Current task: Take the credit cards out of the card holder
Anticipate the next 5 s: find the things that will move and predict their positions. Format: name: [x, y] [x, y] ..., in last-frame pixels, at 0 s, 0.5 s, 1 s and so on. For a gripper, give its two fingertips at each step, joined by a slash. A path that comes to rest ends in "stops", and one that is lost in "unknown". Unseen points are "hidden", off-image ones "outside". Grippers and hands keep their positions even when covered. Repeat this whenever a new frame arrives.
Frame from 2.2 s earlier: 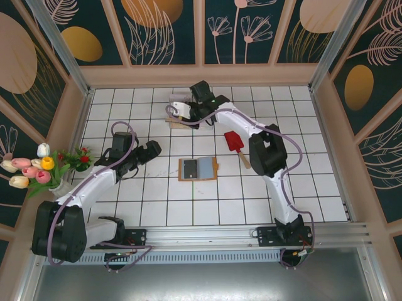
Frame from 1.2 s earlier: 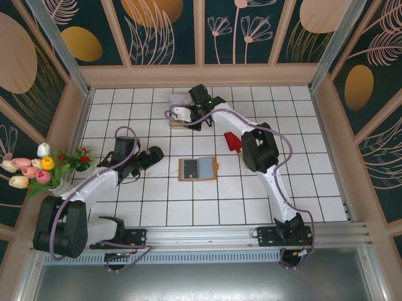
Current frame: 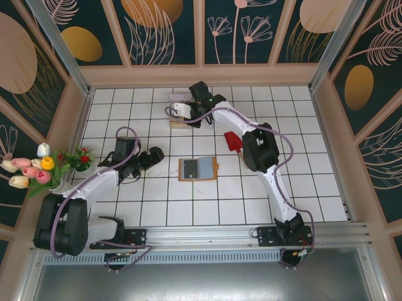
robot's left gripper: [146, 166]/[161, 156] [146, 167]/[162, 156] [146, 167]/[162, 157] [146, 167]/[162, 157] [148, 165]/[163, 155] [163, 166]/[177, 159] [175, 167]/[180, 164] [182, 168]/[183, 167] [181, 169]/[181, 169] stops
robot's right gripper: [184, 120]/[184, 120] [185, 122]/[185, 121] [182, 123]/[182, 121] [181, 121]/[182, 117] [187, 112]/[192, 107] [209, 129]/[220, 129] [201, 155]/[209, 159] [194, 160]/[198, 161] [195, 165]/[198, 166] stops

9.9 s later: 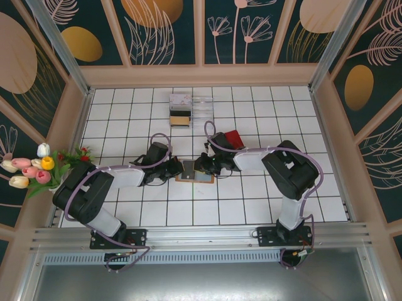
black credit card: [188, 170] [188, 170] [190, 170] [191, 170] [192, 170] [191, 170] [190, 170] [202, 171] [208, 154] [201, 142] [197, 128]
robot's left gripper: [182, 169]/[182, 169] [182, 169]/[182, 169] [178, 170]/[180, 169] [181, 167]/[182, 166] [184, 169]/[184, 169] [182, 170]/[182, 170] [182, 170]/[182, 170] [181, 170]/[182, 169] [182, 145]/[193, 140] [184, 143]/[195, 138] [196, 128]/[197, 127]
robot's right gripper: [195, 168]/[197, 169] [194, 169]/[195, 170] [197, 169]/[197, 169] [197, 169]/[198, 169] [196, 168]/[199, 169] [195, 168]/[198, 170] [196, 169]/[196, 169] [207, 169]/[208, 169] [214, 151]/[215, 151] [206, 141]/[206, 141] [203, 125]/[203, 125]

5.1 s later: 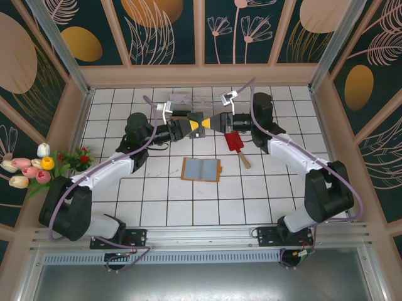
black credit card: [196, 125] [200, 124] [199, 119] [196, 114] [194, 110] [186, 103] [182, 105] [180, 110] stops
robot's left gripper: [197, 126]/[197, 125] [194, 121]/[194, 120] [194, 116]/[194, 116] [189, 112]/[189, 112] [181, 119]/[184, 113] [147, 138]/[162, 127] [141, 142]/[157, 132] [143, 146]/[160, 135] [145, 146]/[161, 136] stops
robot's right gripper: [203, 123]/[203, 123] [207, 122]/[207, 122] [201, 122]/[203, 123] [200, 115]/[201, 116] [201, 116]/[201, 116] [191, 103]/[191, 103] [185, 104]/[185, 103] [187, 110]/[187, 110] [183, 114]/[183, 114] [184, 111]/[184, 111] [184, 110]/[184, 110]

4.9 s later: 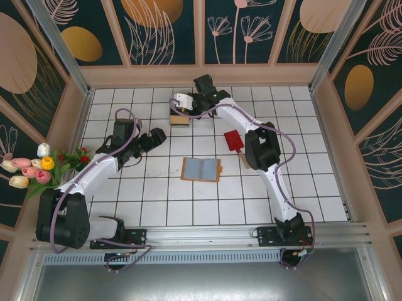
robot's left gripper: [148, 146]/[163, 136] [148, 147]/[164, 137] [148, 147]/[164, 137] [149, 148]/[164, 138] [150, 151]/[165, 142] [156, 154]/[170, 146] [174, 163]/[184, 158] [182, 165]/[190, 162] [184, 168]/[188, 166] [183, 169]/[188, 167] [190, 168]/[192, 167]
robot's right gripper: [184, 109]/[184, 109] [184, 111]/[184, 111] [184, 114]/[185, 110] [182, 109]/[183, 104] [188, 103]/[192, 99] [205, 125]/[214, 123] [209, 157]/[217, 160] [206, 168]/[214, 171] stops

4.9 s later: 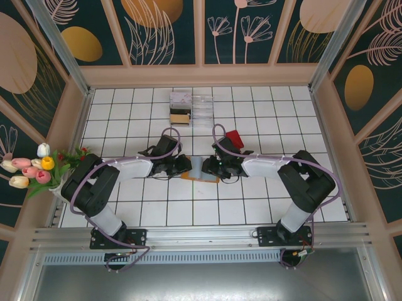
robot's left gripper: [189, 169]/[191, 168] [195, 167]/[195, 167] [189, 164]/[192, 163] [185, 166]/[190, 164] [187, 170]/[190, 169] [181, 168]/[188, 165] [150, 129]/[172, 124] [110, 137]/[133, 130] [99, 150]/[122, 143] [103, 143]/[126, 138] [108, 140]/[130, 137]
robot's right gripper: [205, 169]/[212, 172] [205, 170]/[212, 172] [208, 166]/[214, 168] [212, 166]/[219, 168] [210, 168]/[215, 170] [207, 163]/[213, 164] [235, 110]/[253, 114] [285, 122]/[308, 132] [288, 137]/[309, 146] [272, 135]/[294, 138] [270, 136]/[291, 139]

